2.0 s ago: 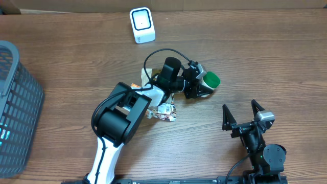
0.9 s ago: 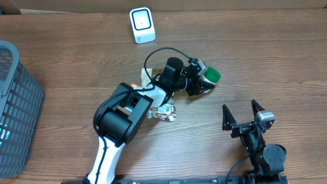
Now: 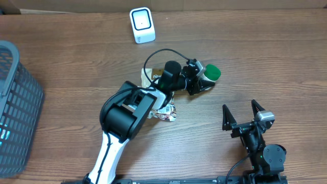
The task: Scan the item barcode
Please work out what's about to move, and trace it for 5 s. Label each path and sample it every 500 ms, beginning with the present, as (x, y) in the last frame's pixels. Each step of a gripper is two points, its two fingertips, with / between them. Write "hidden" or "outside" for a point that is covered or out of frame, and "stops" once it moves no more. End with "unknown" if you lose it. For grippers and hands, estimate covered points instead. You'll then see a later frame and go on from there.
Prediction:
robot's left gripper: (207, 72)/(212, 80) (208, 64)/(213, 73) (205, 69)/(210, 76) (204, 66)/(212, 79) (205, 59)/(215, 78) (186, 44)/(194, 60) (181, 53)/(196, 61) (120, 44)/(151, 50) outside/(12, 42) outside outside

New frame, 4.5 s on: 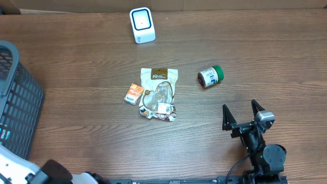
robot's left gripper: outside outside outside/(4, 126) outside outside outside (95, 80)/(96, 80) (101, 85)/(119, 82) outside/(12, 42) outside outside

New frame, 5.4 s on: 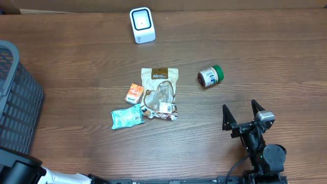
small teal tissue pack: hidden hidden hidden hidden hidden (113, 84) (117, 88) (120, 91) stops
robot's left gripper: outside outside outside outside (67, 47)/(67, 46) (118, 90)/(118, 90) (112, 96)/(124, 93) (101, 81)/(125, 76) (80, 68)/(107, 61) (50, 74)/(76, 63) (51, 74)/(77, 63)
robot's right gripper: (226, 106)/(252, 101) (226, 106)/(251, 101) (226, 106)/(252, 101) (226, 106)/(252, 101) (226, 106)/(252, 101) (226, 106)/(252, 101) (226, 106)/(252, 101) (223, 107)/(249, 100) (220, 104)/(244, 94) (210, 79)/(231, 79) (207, 69)/(224, 84)

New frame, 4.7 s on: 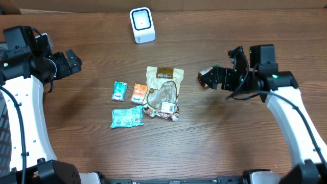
green-lidded jar: (211, 76) (211, 77) (211, 78) (217, 73) (226, 64) (232, 58) (226, 64) (221, 68) (218, 70) stops
robot's right gripper: (203, 79)/(222, 81) (206, 65)/(222, 82) (208, 71)/(221, 86) (209, 70)/(220, 78) (224, 53)/(237, 58) (227, 56)/(239, 62) (219, 63)/(231, 67) (206, 78)/(224, 83) (201, 86)/(222, 88) (216, 56)/(237, 61) (207, 68)/(226, 70)

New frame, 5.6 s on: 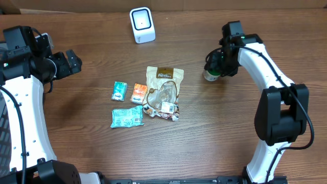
green-lidded jar: (214, 71) (200, 69) (186, 67) (182, 66) (182, 67) (188, 65) (175, 34) (155, 7) (146, 7) (140, 14) (157, 32)
robot's right gripper: (208, 69)/(219, 72) (192, 67)/(203, 70) (184, 60)/(191, 70) (181, 59)/(185, 73) (182, 59)/(187, 71) (186, 61)/(197, 67) (171, 36)/(182, 36) (149, 6)/(162, 2) (146, 17)/(158, 15) (138, 21)/(150, 18) (145, 32)/(157, 28)

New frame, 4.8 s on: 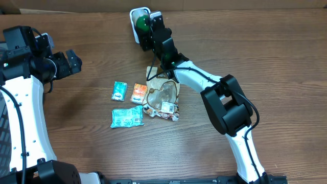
green-lidded jar: (142, 21) (179, 50) (218, 78) (243, 89) (253, 87) stops
robot's left gripper: (51, 74)/(77, 63) (51, 74)/(77, 63) (51, 74)/(77, 63) (51, 74)/(77, 63) (51, 74)/(77, 63) (51, 74)/(77, 63) (51, 74)/(77, 63) (61, 73)/(84, 61) (131, 62)/(131, 62) (158, 82)/(158, 82) (158, 95)/(158, 95)
robot's right gripper: (141, 30)/(153, 26) (166, 39)/(181, 36) (215, 78)/(229, 81) (242, 86)/(253, 93) (243, 84)/(263, 98) (231, 53)/(249, 69) (195, 73)/(213, 81) (194, 79)/(213, 87) stops

